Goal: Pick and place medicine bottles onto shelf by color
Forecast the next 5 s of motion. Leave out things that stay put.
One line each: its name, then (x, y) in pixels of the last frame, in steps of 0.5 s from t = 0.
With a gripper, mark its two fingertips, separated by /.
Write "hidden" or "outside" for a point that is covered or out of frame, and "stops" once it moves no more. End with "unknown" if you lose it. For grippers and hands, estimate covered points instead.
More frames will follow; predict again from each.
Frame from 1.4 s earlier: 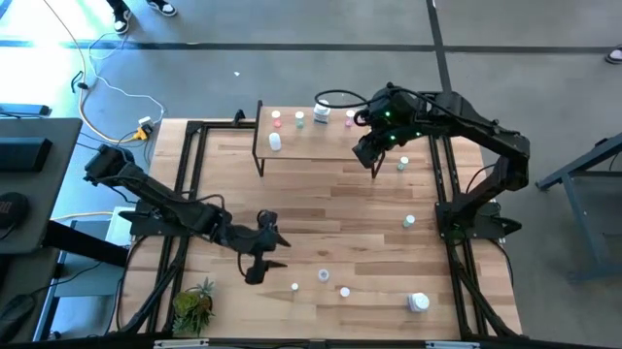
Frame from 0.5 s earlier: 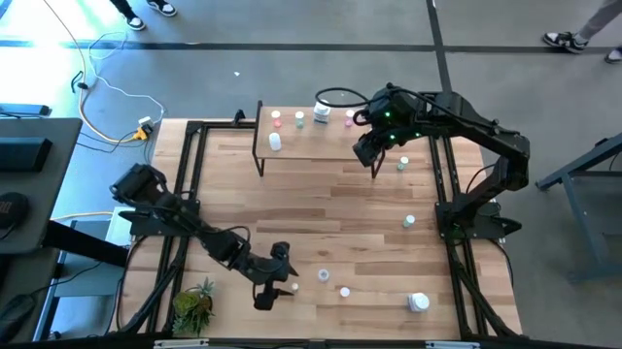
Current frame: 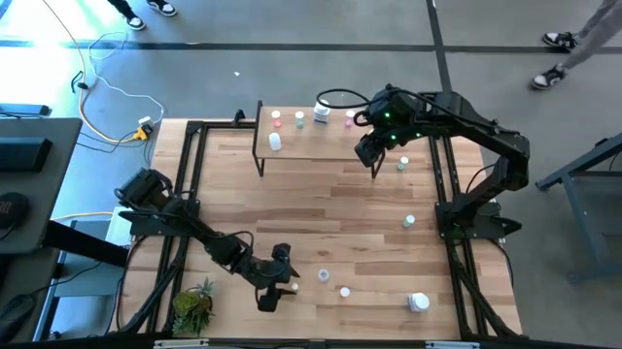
small slim white-capped vial: (294, 287) (298, 279) (301, 271) (304, 263) (304, 216) (297, 169) (289, 135) (282, 115) (289, 118) (297, 127) (299, 130)
robot's left gripper: (299, 279)/(296, 294) (298, 283)/(297, 290) (300, 284)/(299, 289) (309, 261)/(309, 266) (312, 214)/(312, 219) (302, 163)/(304, 167) (293, 132)/(295, 136) (286, 109)/(288, 114) (294, 117)/(296, 122) (300, 126)/(302, 130) (302, 129)/(303, 133)
robot's right gripper: (357, 148)/(365, 141) (358, 149)/(367, 142) (360, 150)/(368, 143) (363, 152)/(372, 144) (365, 147)/(374, 139) (367, 141)/(376, 134) (372, 129)/(381, 122) (380, 116)/(390, 110) (383, 106)/(393, 101) stops

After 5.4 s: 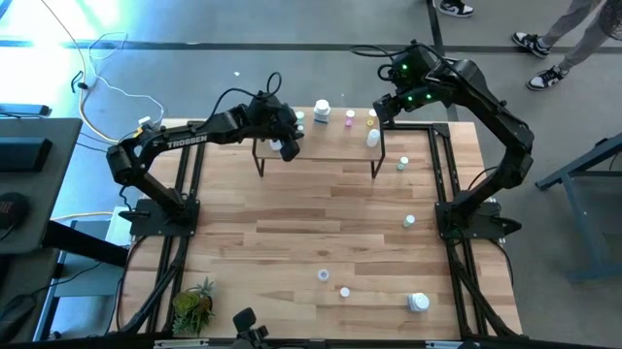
robot's left gripper: (300, 129)/(303, 135) (299, 125)/(304, 136) (292, 121)/(298, 133) (279, 132)/(283, 145) (272, 165)/(272, 178) (268, 171)/(267, 185) stops
robot's right gripper: (381, 107)/(392, 102) (381, 107)/(392, 102) (381, 107)/(392, 102) (375, 119)/(385, 113) (374, 147)/(384, 139) (375, 196)/(385, 189) (349, 241)/(356, 233) (335, 271)/(340, 262) (339, 284)/(342, 272) (347, 295)/(346, 280) (345, 300)/(343, 286)

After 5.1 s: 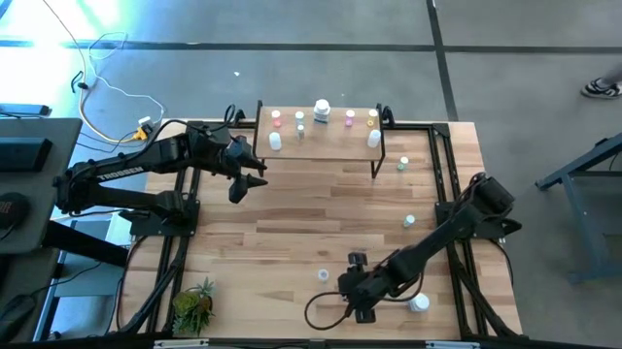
white-capped coral pink bottle: hidden hidden hidden hidden (326, 243) (323, 193) (337, 159) (352, 124) (358, 125) (357, 140) (356, 144)
robot's right gripper: (344, 300)/(343, 286) (344, 299)/(343, 288) (343, 298)/(344, 292) (335, 292)/(337, 286) (320, 245)/(323, 240) (322, 199)/(325, 193) (329, 158)/(332, 153) (345, 139)/(348, 135) (354, 142)/(356, 138) (352, 148)/(355, 144) (353, 149)/(356, 144)

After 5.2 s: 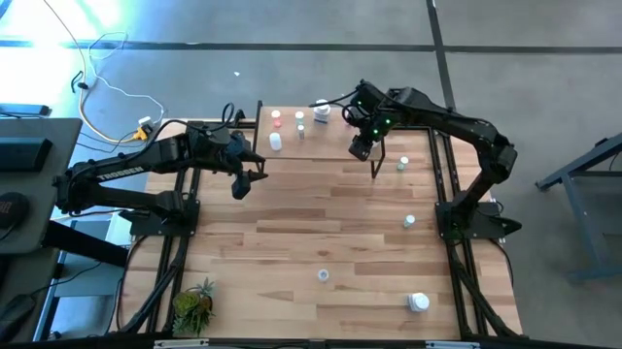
robot's left gripper: (265, 161)/(268, 175) (265, 162)/(268, 175) (267, 167)/(269, 180) (282, 188)/(280, 204) (293, 215)/(286, 233) (308, 242)/(299, 263) (319, 259)/(310, 279) (324, 265)/(316, 284) (326, 265)/(320, 283) stops
robot's right gripper: (353, 148)/(358, 141) (353, 147)/(358, 139) (350, 124)/(356, 116) (342, 122)/(349, 115) (334, 139)/(341, 131) (332, 149)/(338, 141) stops

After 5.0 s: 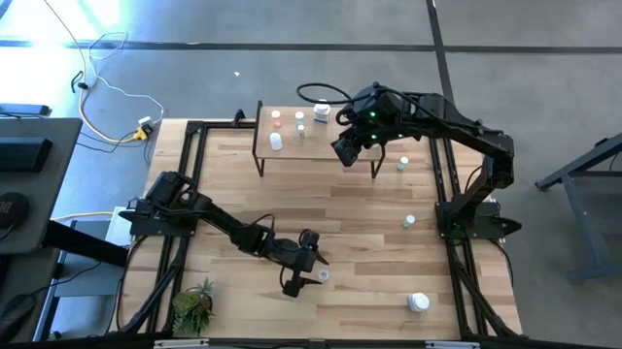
white-capped clear bottle: (323, 275) (324, 274) (324, 274) (324, 274) (324, 274) (324, 274) (327, 246) (320, 184) (305, 129) (317, 135) (325, 137)
robot's left gripper: (328, 266)/(322, 284) (328, 267)/(323, 280) (329, 265)/(322, 281) (328, 266)/(322, 282) (329, 269)/(323, 284) (328, 271)/(324, 280) (335, 245)/(332, 254) (327, 180)/(328, 190) (311, 120)/(317, 129) (319, 125)/(326, 132) (328, 129)/(335, 136)
robot's right gripper: (332, 145)/(340, 137) (333, 143)/(340, 136) (333, 143)/(340, 136) (333, 143)/(340, 136) (333, 143)/(340, 136) (333, 143)/(341, 136) (352, 127)/(360, 121) (369, 124)/(377, 116) (373, 126)/(381, 117) stops

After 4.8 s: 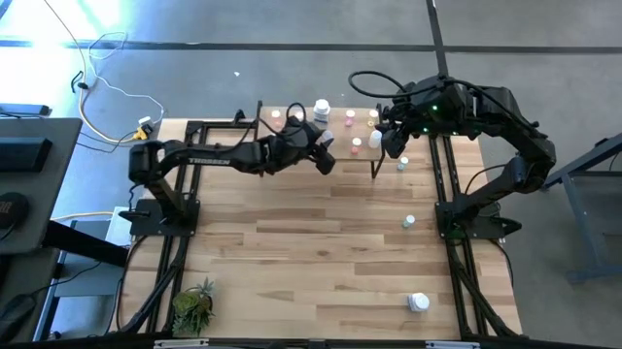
robot's left gripper: (326, 131)/(332, 138) (325, 127)/(332, 133) (324, 128)/(330, 135) (322, 128)/(328, 135) (321, 128)/(330, 136) (324, 128)/(334, 138) (326, 120)/(336, 131) (330, 124)/(338, 137) (322, 159)/(327, 172) (303, 167)/(308, 180) (298, 164)/(303, 176)
robot's right gripper: (376, 127)/(384, 117) (378, 129)/(386, 119) (378, 129)/(386, 119) (378, 129)/(386, 120) (379, 129)/(387, 120) (379, 130)/(387, 120) (381, 131)/(388, 121) (384, 134)/(392, 124) (391, 136)/(398, 126) (407, 154)/(415, 146) (416, 188)/(424, 183)

